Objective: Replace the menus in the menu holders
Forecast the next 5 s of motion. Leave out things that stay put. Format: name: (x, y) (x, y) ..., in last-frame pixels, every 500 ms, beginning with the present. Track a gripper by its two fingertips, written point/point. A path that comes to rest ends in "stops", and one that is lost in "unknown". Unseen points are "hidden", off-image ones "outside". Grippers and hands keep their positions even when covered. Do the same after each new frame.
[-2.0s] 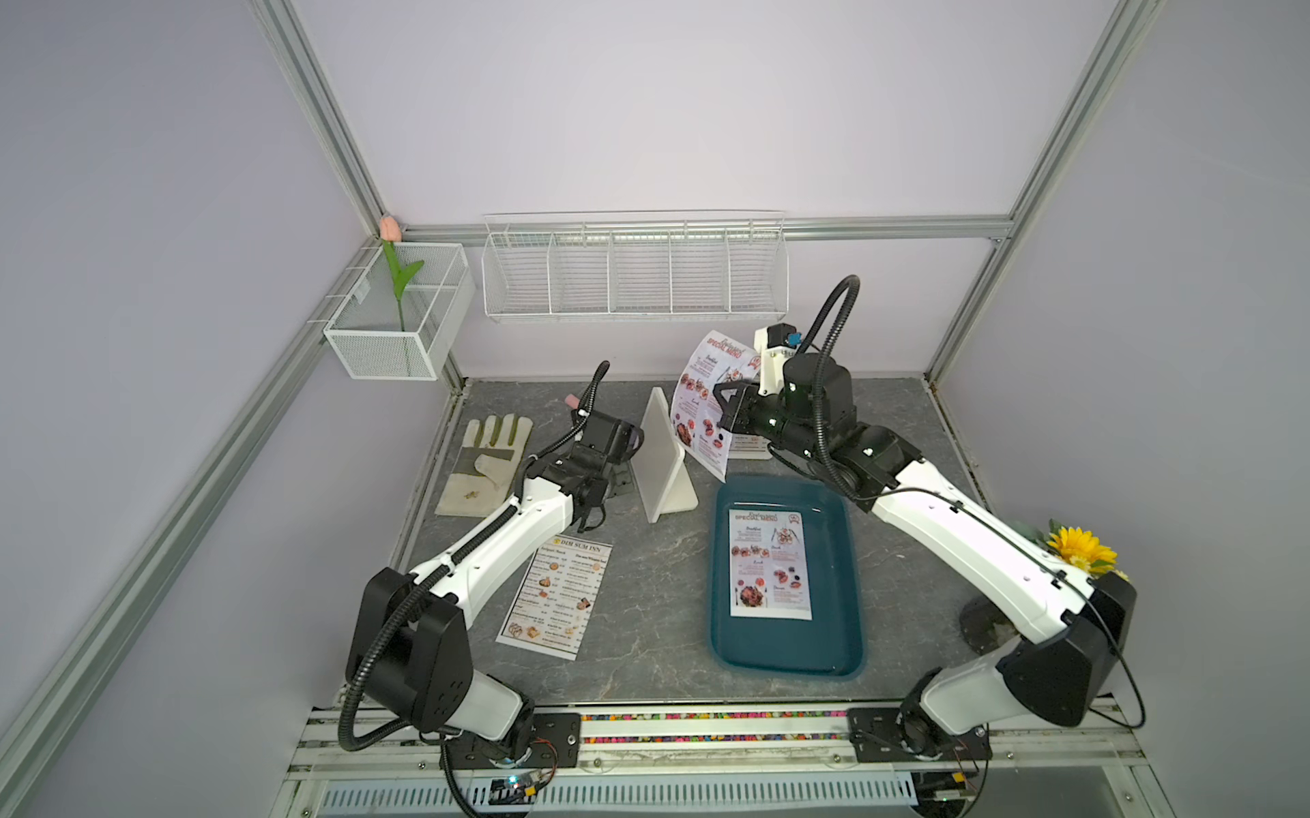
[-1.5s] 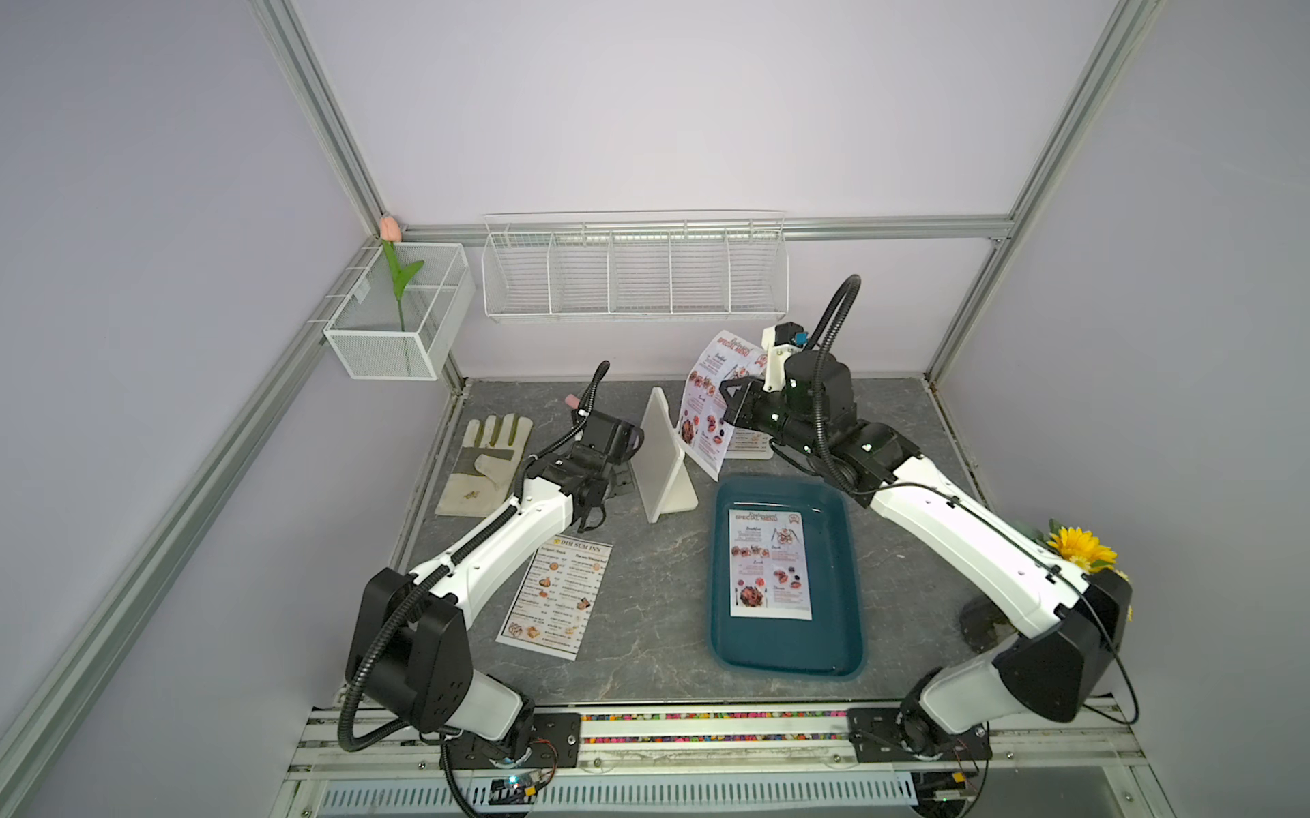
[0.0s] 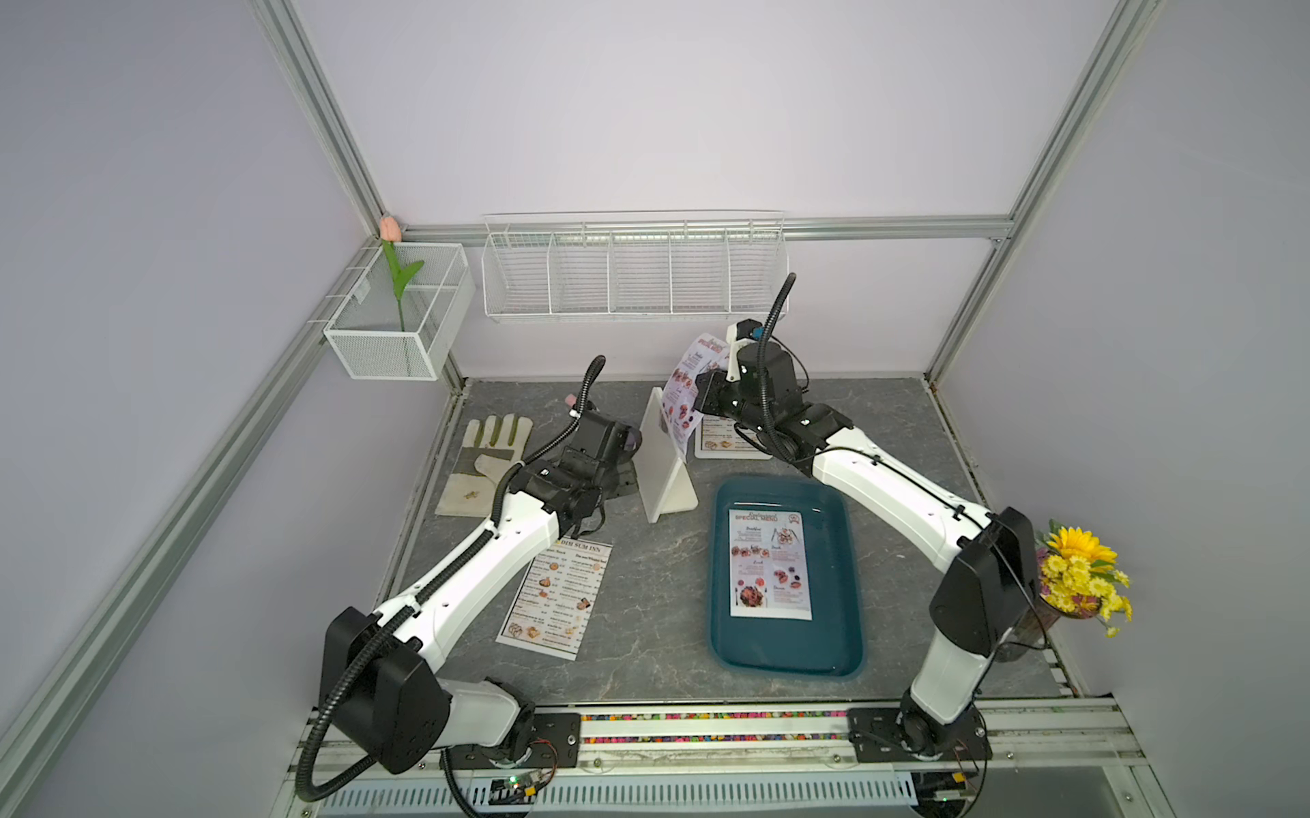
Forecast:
pink special menu sheet: (694, 393) (688, 386) (684, 380) (684, 390) (682, 397) (682, 405) (679, 404) (667, 421) (667, 431) stops
robot's right gripper: (699, 374)/(700, 375) (694, 361)/(695, 361) (689, 373)/(690, 373) (686, 381)/(694, 381) (678, 396)/(682, 397) (673, 418)/(686, 418) (696, 387)/(700, 387) (674, 414)/(679, 414) (681, 416)/(693, 416) stops

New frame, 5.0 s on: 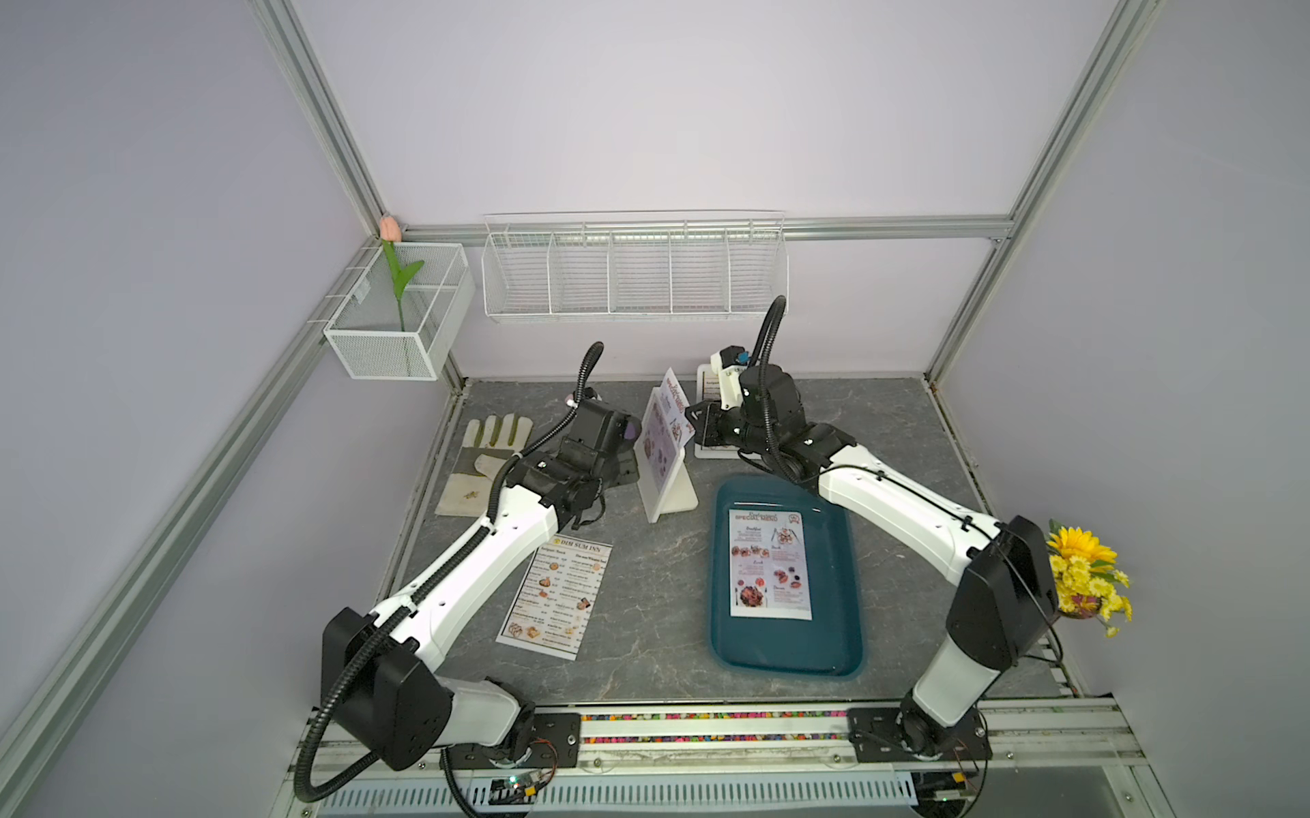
pink special menu sheet: (665, 438) (661, 446) (659, 449) (659, 450) (659, 451) (659, 453) (658, 453) (657, 454) (656, 454) (655, 454) (632, 464)
robot's left gripper: (605, 459)/(624, 455) (605, 459)/(624, 455) (605, 459)/(624, 455) (606, 459)/(624, 455) (606, 459)/(625, 455) (606, 460)/(625, 456) (606, 459)/(625, 455) (606, 459)/(625, 455) (583, 457)/(619, 449) (534, 448)/(573, 434) (535, 450)/(575, 436)
robot's right gripper: (686, 409)/(688, 409) (674, 423)/(677, 423) (676, 411)/(685, 411) (677, 393)/(680, 393) (674, 404)/(675, 404) (671, 406)/(672, 406) (668, 413)/(670, 413) (668, 401)/(680, 402) (657, 436)/(687, 430) (667, 450)/(678, 446) (644, 457)/(654, 450)

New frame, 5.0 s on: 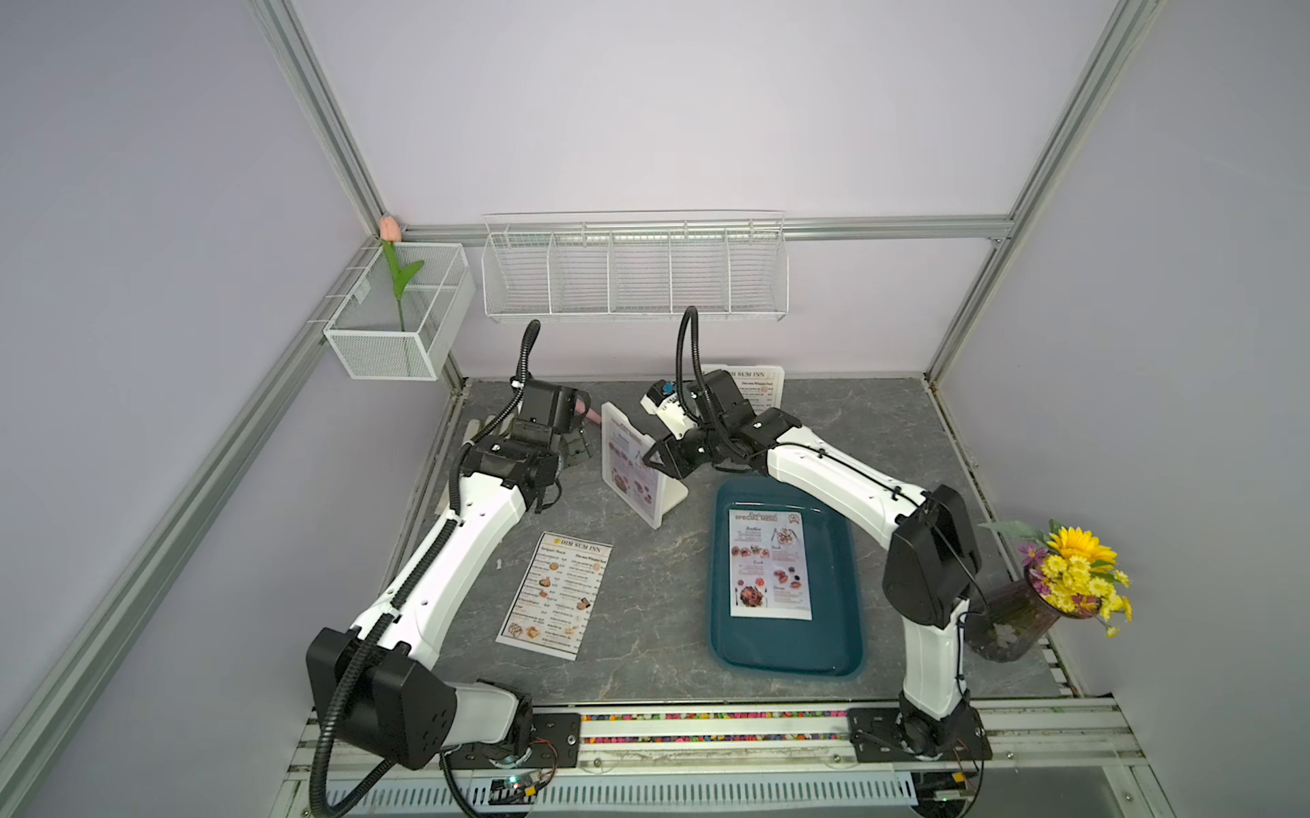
pink special menu sheet: (632, 464) (641, 462) (643, 462) (643, 462) (643, 462) (640, 465) (629, 478) (607, 482) stops
white menu holder: (639, 466) (645, 464) (645, 464) (645, 464) (645, 464) (642, 467) (631, 478) (609, 482) stops
robot's left gripper: (535, 450)/(575, 436) (540, 449)/(579, 436) (554, 453)/(591, 443) (551, 446)/(590, 437) (532, 437)/(572, 428) (530, 436)/(570, 426) (523, 434)/(565, 424) (508, 425)/(551, 415) (526, 463)/(567, 454) (541, 450)/(581, 441) (593, 457)/(632, 454)
robot's right gripper: (644, 457)/(654, 450) (667, 463)/(689, 445) (698, 467)/(708, 464) (663, 483)/(693, 476) (653, 473)/(679, 464) (657, 460)/(667, 455) (653, 464)/(658, 461) (626, 459)/(629, 456) (620, 449)/(630, 431) (660, 442)/(681, 420) (737, 433)/(770, 420)

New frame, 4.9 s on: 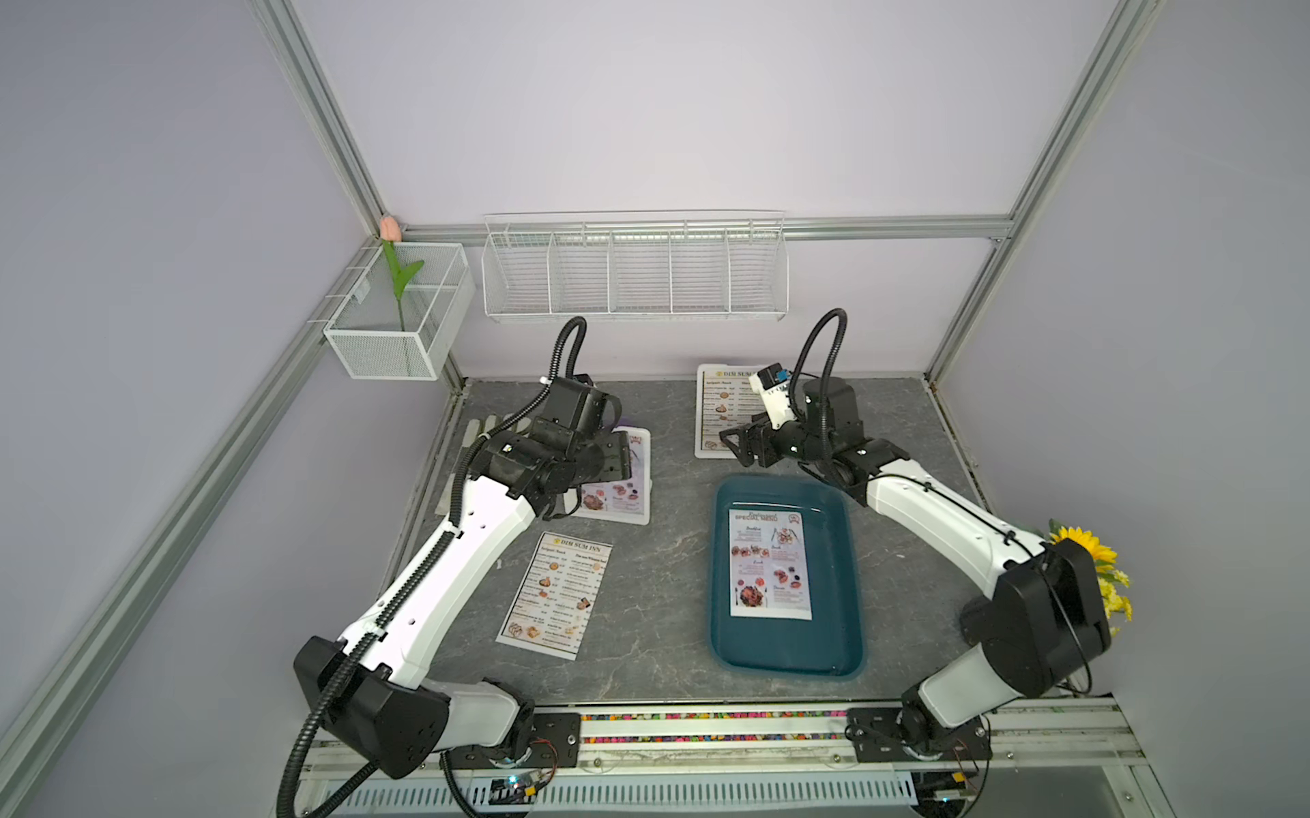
white holder with dim sum menu: (739, 411) (739, 411) (739, 411) (737, 412) (728, 417) (725, 419) (710, 429) (695, 444) (698, 452) stops
robot's left gripper: (586, 457)/(626, 454) (604, 451)/(643, 451) (630, 443)/(667, 445) (630, 426)/(668, 428) (626, 428)/(665, 431) (619, 436)/(658, 438) (583, 436)/(624, 432) (567, 456)/(608, 451) (566, 458)/(607, 453) (575, 456)/(616, 452) (579, 458)/(620, 455)
robot's right gripper: (723, 432)/(754, 417) (786, 425)/(820, 420) (767, 403)/(796, 396) (759, 407)/(773, 400) (749, 411)/(759, 404) (750, 402)/(756, 399) (728, 413)/(732, 412) (703, 430)/(707, 430) (717, 446)/(725, 445) (724, 441)/(754, 434) (758, 445)/(794, 436)

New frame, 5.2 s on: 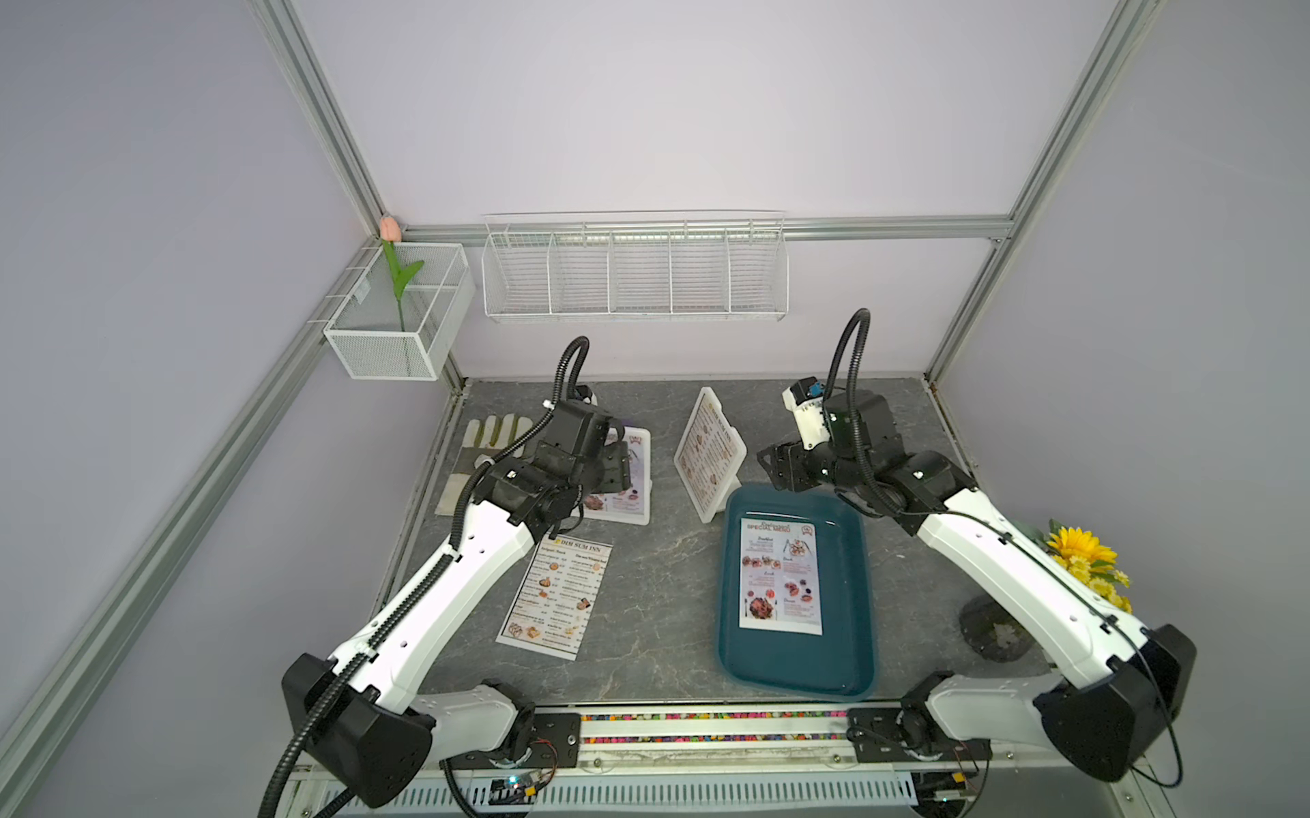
robot's right gripper: (760, 454)/(796, 444) (759, 438)/(794, 428) (748, 407)/(772, 400) (724, 405)/(736, 400) (720, 413)/(728, 410) stops

